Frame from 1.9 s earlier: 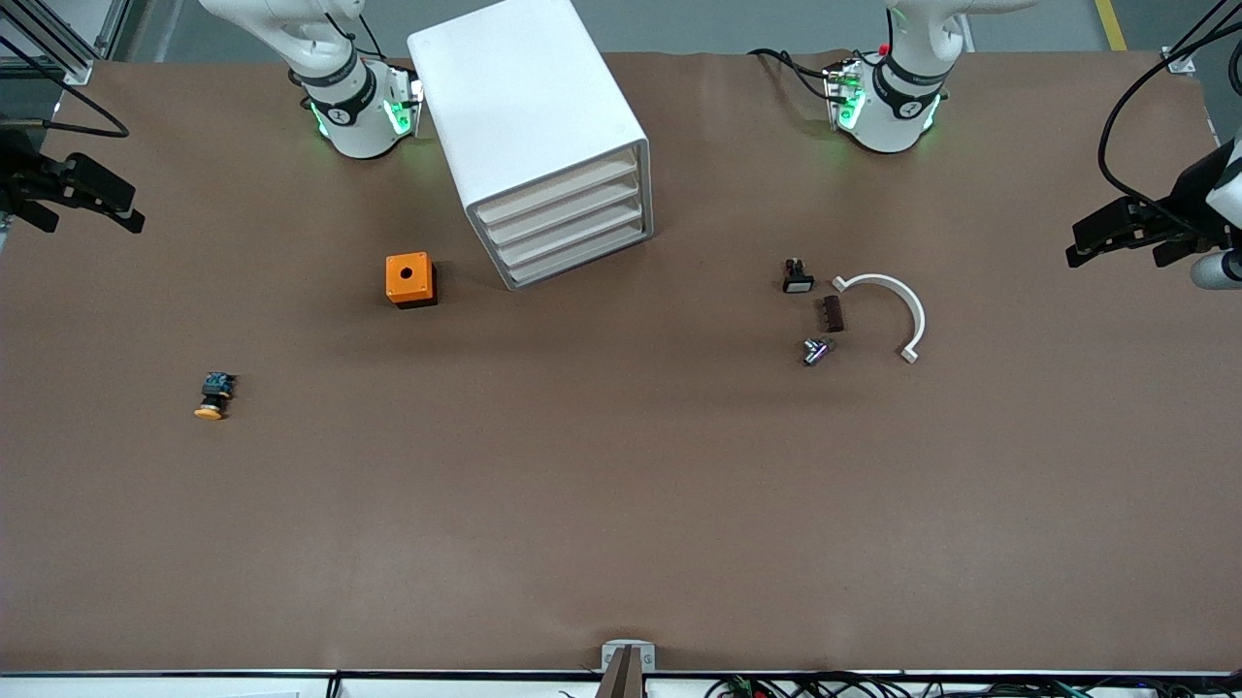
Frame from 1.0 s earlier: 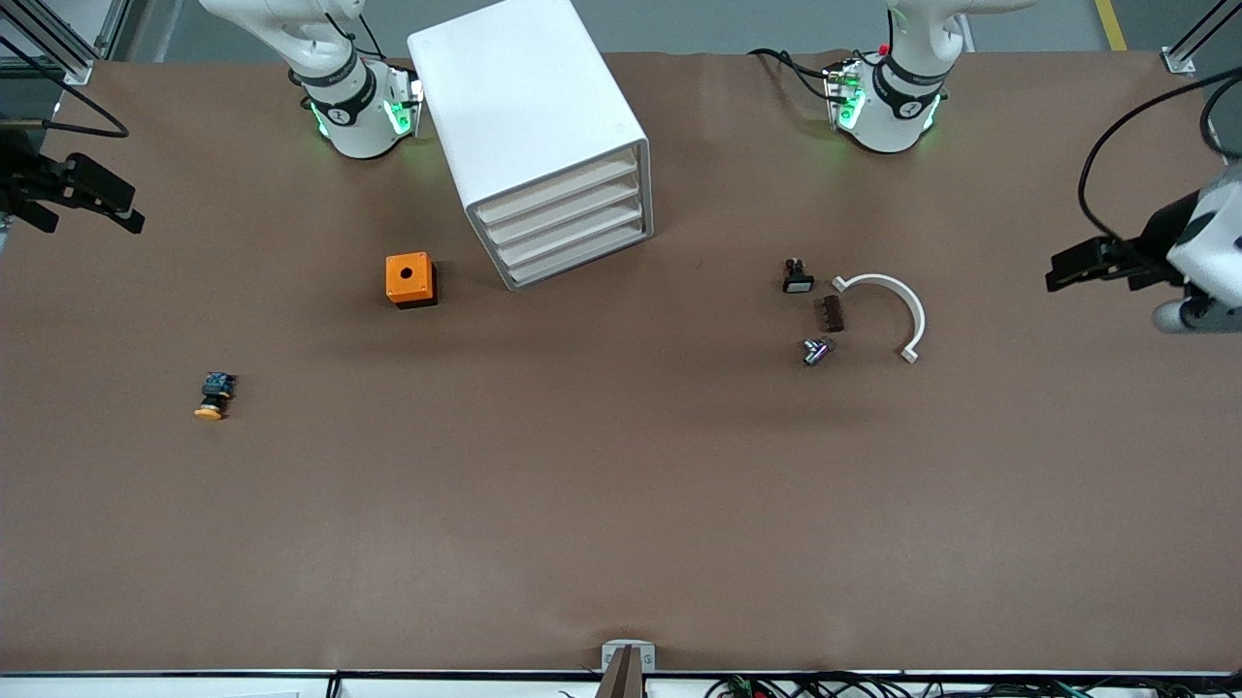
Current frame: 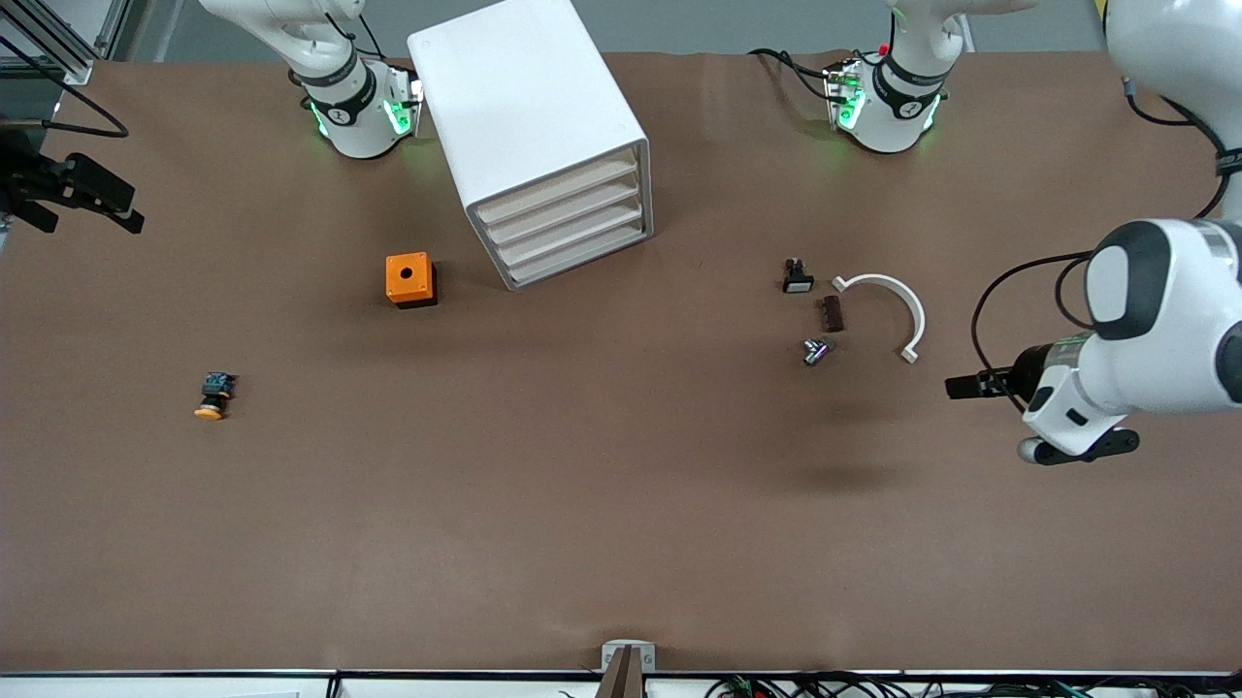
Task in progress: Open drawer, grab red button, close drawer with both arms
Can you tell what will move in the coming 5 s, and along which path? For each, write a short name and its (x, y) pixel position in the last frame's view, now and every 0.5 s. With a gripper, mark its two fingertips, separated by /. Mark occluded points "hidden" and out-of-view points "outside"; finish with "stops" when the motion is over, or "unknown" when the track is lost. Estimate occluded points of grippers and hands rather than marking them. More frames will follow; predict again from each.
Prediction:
robot's left gripper: (949, 388)/(1007, 378) (866, 390)/(912, 360) (805, 389)/(837, 341) (741, 344)/(759, 289) (687, 312)/(693, 265) (654, 280)/(657, 241) (628, 243)/(629, 224) (616, 221)/(616, 202) (614, 195)/(614, 177) (611, 180)/(611, 171) (614, 182)/(614, 179)

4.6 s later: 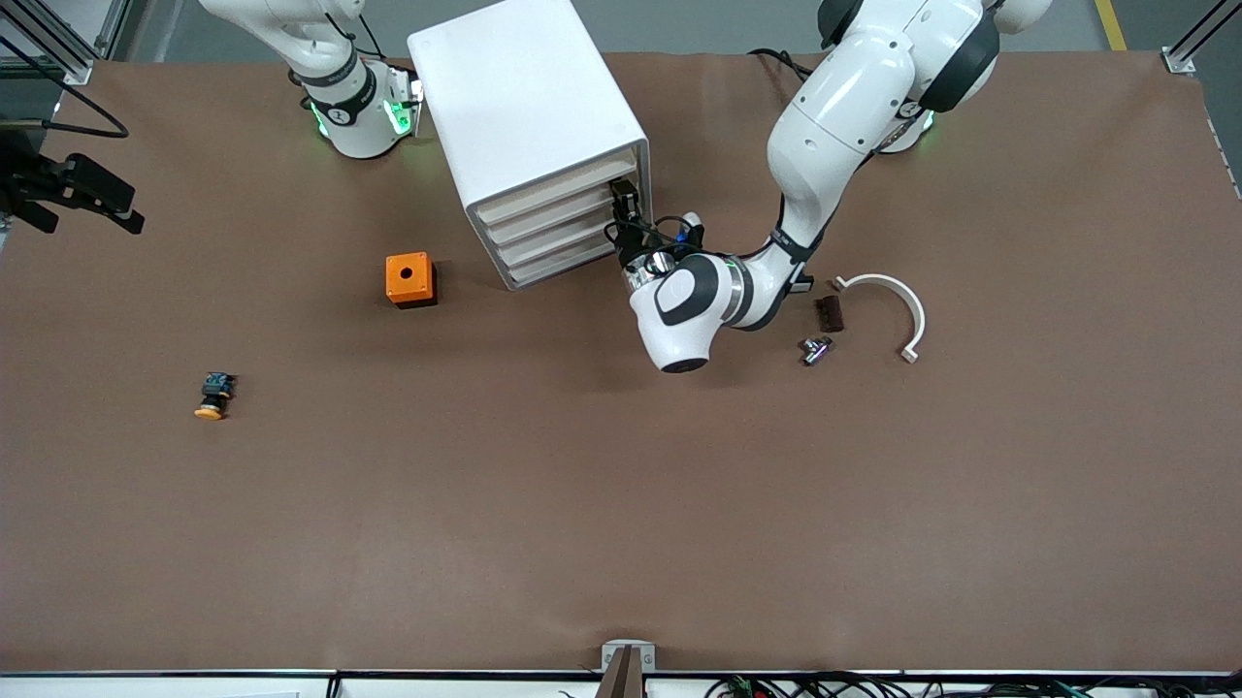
white drawer: (536, 147) (550, 176) (564, 205) (578, 234) stops
robot's left gripper: (611, 178)/(611, 173) (618, 189)/(618, 186) (644, 235)/(644, 232) (656, 259)/(656, 255) (657, 277)/(657, 250) (671, 320)/(685, 273) (700, 341)/(735, 295) (728, 400)/(772, 362) (747, 426)/(800, 397) (728, 423)/(784, 398) (728, 423)/(784, 398)
robot's right gripper: (58, 226)/(138, 227) (48, 224)/(129, 225) (72, 253)/(149, 253) (96, 299)/(168, 300) (127, 286)/(193, 298) (232, 265)/(292, 290) (332, 226)/(390, 259) (433, 201)/(486, 237) (535, 176)/(586, 209) (576, 195)/(625, 225) (578, 224)/(625, 253)

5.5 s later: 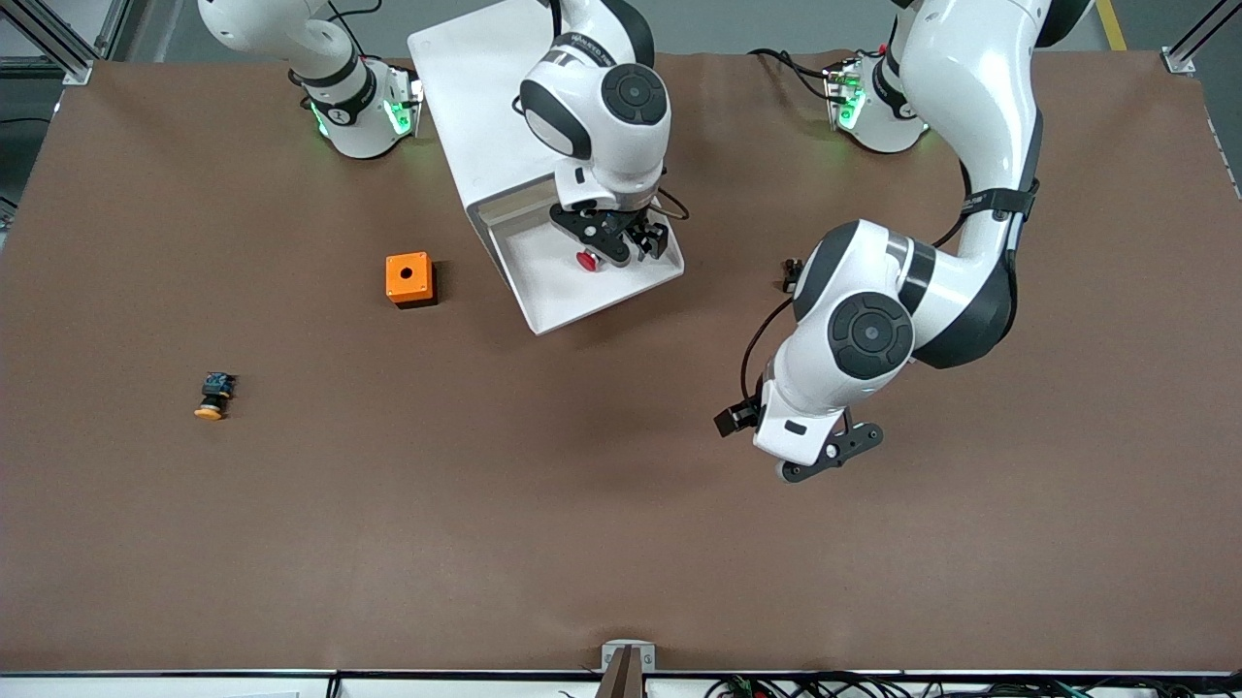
white drawer: (578, 235) (578, 235) (578, 235) (578, 235) (578, 235) (578, 235) (578, 235) (572, 222) (562, 203) (551, 180) (537, 151)
red push button: (602, 244) (602, 244) (604, 249) (605, 260) (569, 283) (486, 318) (386, 357) (326, 377) (286, 386) (262, 392) (264, 390)
robot's left gripper: (732, 424)/(788, 399) (727, 421)/(782, 396) (720, 416)/(776, 392) (716, 413)/(772, 390) (687, 408)/(741, 385) (635, 385)/(689, 368) (603, 350)/(656, 335) (579, 322)/(631, 309) (561, 301)/(612, 286) (537, 267)/(587, 252) (533, 242)/(581, 227)
robot's right gripper: (595, 225)/(640, 254) (593, 228)/(638, 257) (595, 236)/(631, 259) (606, 245)/(626, 258) (572, 267)/(595, 281) (469, 317)/(494, 326) (365, 353)/(391, 356) (291, 370)/(315, 371) (255, 378)/(278, 379) stops

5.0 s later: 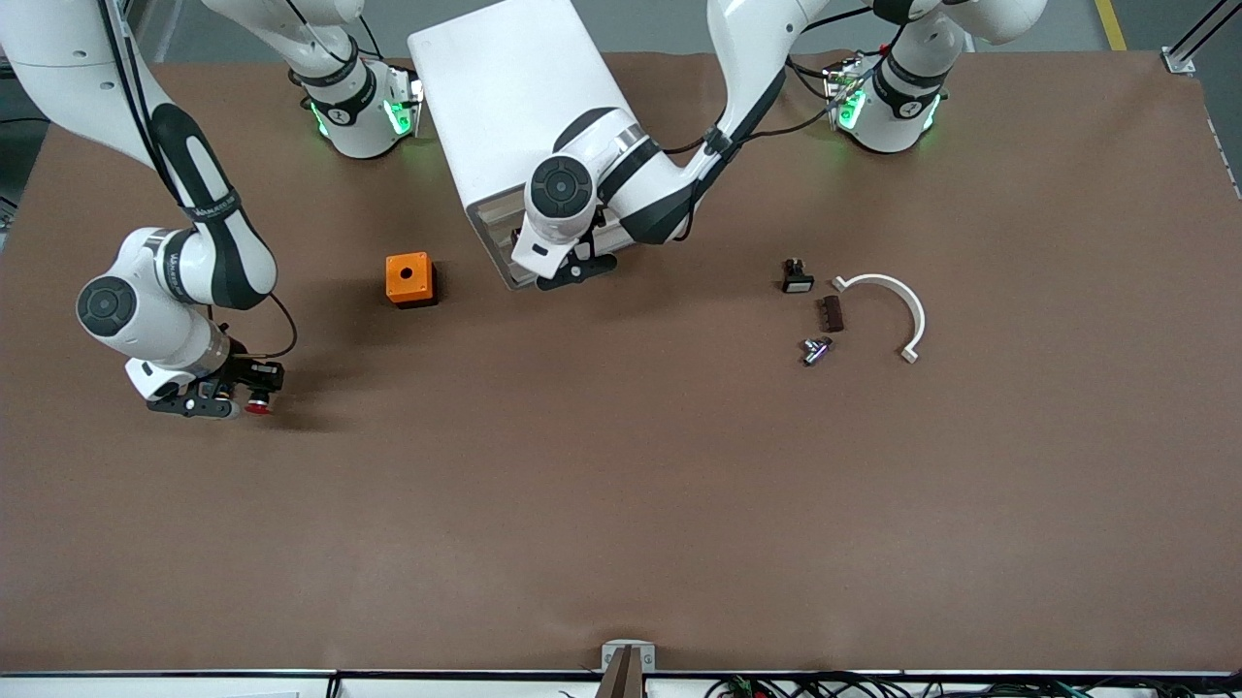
robot's left gripper: (533, 242)/(581, 227) (539, 261)/(587, 244) (584, 323)/(635, 299) (669, 353)/(727, 340) (818, 357)/(881, 355) (979, 331)/(1044, 337) (1023, 324)/(1095, 327) (1031, 321)/(1104, 324) (1034, 317)/(1108, 319) (1058, 302)/(1137, 304) (1056, 283)/(1136, 286)
robot's right gripper: (253, 382)/(275, 383) (256, 385)/(277, 386) (258, 386)/(279, 388) (237, 388)/(282, 392) (182, 366)/(240, 370) (125, 295)/(191, 299) (83, 281)/(157, 284) (75, 278)/(151, 282) (47, 265)/(127, 269) (52, 245)/(129, 248) (32, 215)/(112, 218)

